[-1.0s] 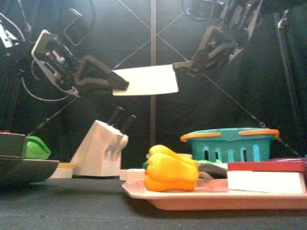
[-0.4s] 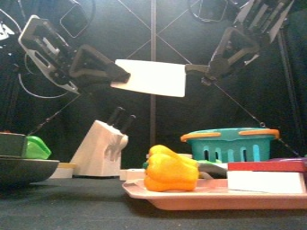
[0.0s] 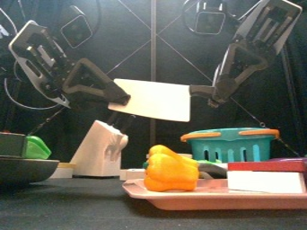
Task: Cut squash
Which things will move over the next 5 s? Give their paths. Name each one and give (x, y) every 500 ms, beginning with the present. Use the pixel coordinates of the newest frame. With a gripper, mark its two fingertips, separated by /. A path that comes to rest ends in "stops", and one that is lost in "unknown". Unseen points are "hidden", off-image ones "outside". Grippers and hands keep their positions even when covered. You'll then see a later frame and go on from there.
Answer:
toy cleaver with white blade and dark handle: (158, 99) (165, 111) (168, 121) (168, 122) (169, 127) (170, 135) (171, 142) (170, 145) (169, 148) (169, 149) (168, 157)
yellow toy bell pepper: (170, 170) (170, 170) (170, 170) (170, 170) (170, 171) (170, 171) (170, 172) (169, 172) (169, 173) (169, 173) (181, 174)
left gripper: (129, 100)/(127, 100) (134, 113)/(131, 114) (137, 123)/(133, 123) (136, 124)/(133, 124) (137, 129)/(133, 129) (138, 136)/(134, 136) (139, 144)/(135, 144) (138, 148)/(135, 148) (137, 152)/(134, 152) (137, 154)/(134, 154) (137, 163)/(133, 163)
right gripper: (217, 101)/(212, 105) (231, 112)/(225, 116) (235, 123)/(229, 125) (234, 125)/(228, 127) (235, 131)/(229, 133) (237, 141)/(231, 142) (238, 150)/(233, 150) (238, 151)/(233, 151) (237, 151)/(232, 151) (237, 151)/(232, 151) (237, 158)/(232, 157)

